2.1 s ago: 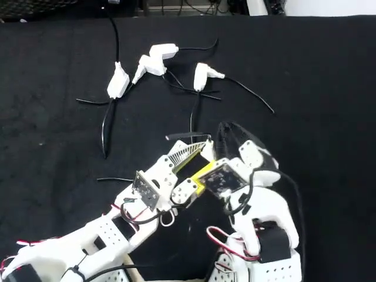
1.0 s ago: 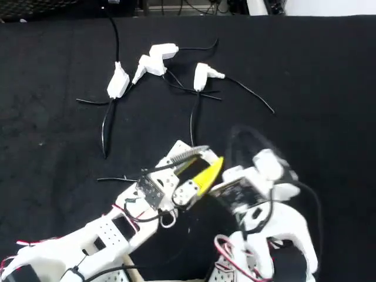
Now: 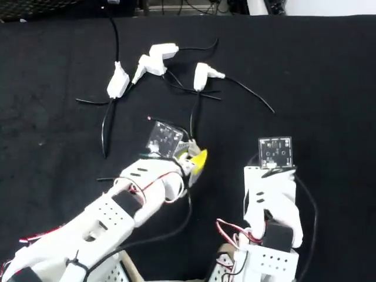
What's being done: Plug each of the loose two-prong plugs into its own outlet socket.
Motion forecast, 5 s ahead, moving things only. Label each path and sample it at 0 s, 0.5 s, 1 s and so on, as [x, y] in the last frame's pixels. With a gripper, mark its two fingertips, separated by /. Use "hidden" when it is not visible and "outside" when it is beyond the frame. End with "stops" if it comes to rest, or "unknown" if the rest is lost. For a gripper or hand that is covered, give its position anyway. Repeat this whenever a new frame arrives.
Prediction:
left gripper: [192, 143]/[207, 150] [180, 141]/[192, 144] [180, 141]/[191, 144] [185, 142]/[196, 145] [185, 141]/[195, 144] [182, 136]/[192, 139] [184, 134]/[194, 137] [184, 136]/[194, 139] [184, 138]/[194, 141] [181, 142]/[191, 146] [176, 145]/[187, 150]

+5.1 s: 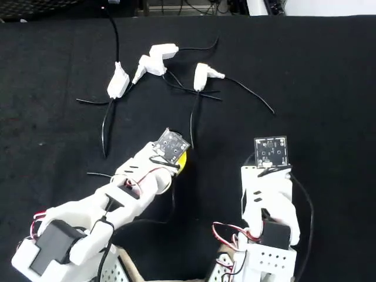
white plug and socket with black cords: hidden [172, 156] [168, 155] [162, 154] [160, 155] hidden hidden [156, 156] hidden hidden hidden
white plug and socket with black cords: [118, 82] [118, 82] [118, 82] [118, 82] [118, 82] [118, 82] [118, 82] [118, 82] [118, 82] [118, 82] [127, 79]
left gripper: [176, 146]/[186, 150] [166, 147]/[194, 167] [163, 143]/[189, 152] [160, 139]/[173, 141] [160, 143]/[170, 144] [159, 140]/[169, 141] [154, 144]/[177, 155] [149, 146]/[183, 167] [147, 132]/[172, 145] [146, 117]/[161, 124] [131, 96]/[155, 107]

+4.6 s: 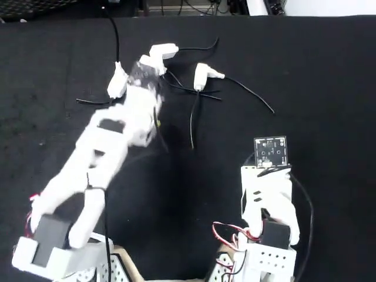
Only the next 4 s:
white plug and socket with black cords: [118, 82] [129, 79] [138, 77] [137, 78] stops
left gripper: [146, 114]/[159, 120] [127, 92]/[154, 104] [108, 74]/[147, 90] [84, 73]/[130, 90] [61, 72]/[114, 89] [67, 129]/[122, 140] [76, 149]/[128, 159] [79, 156]/[131, 169] [83, 162]/[137, 181]
right gripper: [259, 160]/[265, 160] [259, 160]/[265, 160] [258, 161]/[264, 161] [252, 165]/[258, 164] [246, 169]/[252, 168] [244, 173]/[250, 171] stops

